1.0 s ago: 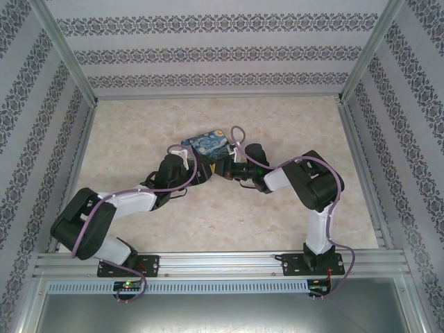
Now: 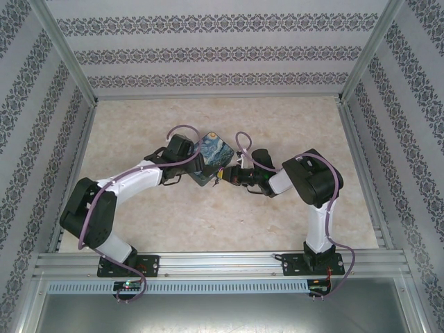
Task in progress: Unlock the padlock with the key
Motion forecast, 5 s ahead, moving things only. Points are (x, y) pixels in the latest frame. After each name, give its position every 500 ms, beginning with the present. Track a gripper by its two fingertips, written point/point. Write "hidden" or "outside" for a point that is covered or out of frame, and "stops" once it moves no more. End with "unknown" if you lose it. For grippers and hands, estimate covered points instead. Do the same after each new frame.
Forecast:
Starry Night tin box: (210, 159) (210, 158) (213, 155) (219, 152) (225, 150) (228, 150) (231, 152) (235, 152) stops
small blue padlock: (219, 176) (219, 175) (221, 172) (229, 167) (236, 164) (239, 165) (241, 167) (244, 167) stops
small silver keys: (216, 182) (215, 182) (217, 177) (225, 173) (233, 170) (235, 171) (238, 172) (241, 172) stops
robot's left gripper: (180, 165)/(199, 162) (181, 163)/(200, 161) (185, 160)/(200, 158) (191, 155)/(205, 155) (196, 155)/(209, 156) (197, 156)/(210, 156) (194, 171)/(211, 171) (196, 167)/(214, 167) (205, 159)/(224, 159) stops
robot's right gripper: (219, 176)/(220, 176) (219, 175)/(220, 176) (222, 171)/(222, 172) (230, 164)/(230, 164) (239, 161)/(239, 161) (240, 163)/(241, 164) (244, 166)/(245, 167) (246, 166)/(246, 167) stops

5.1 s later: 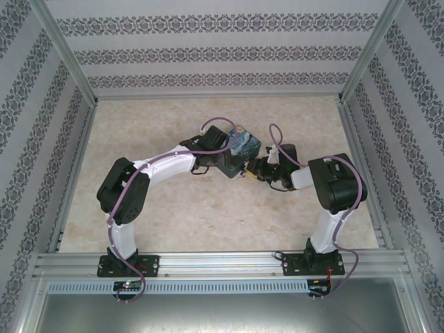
small blue padlock: (246, 169) (246, 169) (249, 167) (254, 169) (259, 176) (264, 186) (267, 189) stops
small silver keys: (243, 175) (241, 176) (244, 172) (248, 173) (253, 179) (260, 191) (264, 198) stops
robot's left gripper: (207, 158)/(225, 158) (207, 157)/(225, 157) (211, 154)/(228, 156) (212, 153)/(229, 156) (214, 156)/(232, 160) (209, 154)/(230, 157) (185, 145)/(210, 146) (135, 147)/(163, 146) (113, 160)/(139, 156) (127, 162)/(151, 160) (129, 159)/(153, 158)
robot's right gripper: (244, 167)/(247, 170) (247, 168)/(247, 168) (251, 165)/(252, 166) (256, 164)/(256, 165) (261, 177)/(261, 178) (266, 187)/(267, 187) (271, 182)/(282, 197) (295, 142)/(315, 156) (305, 150)/(330, 157) (289, 157)/(312, 158) (288, 151)/(311, 152)

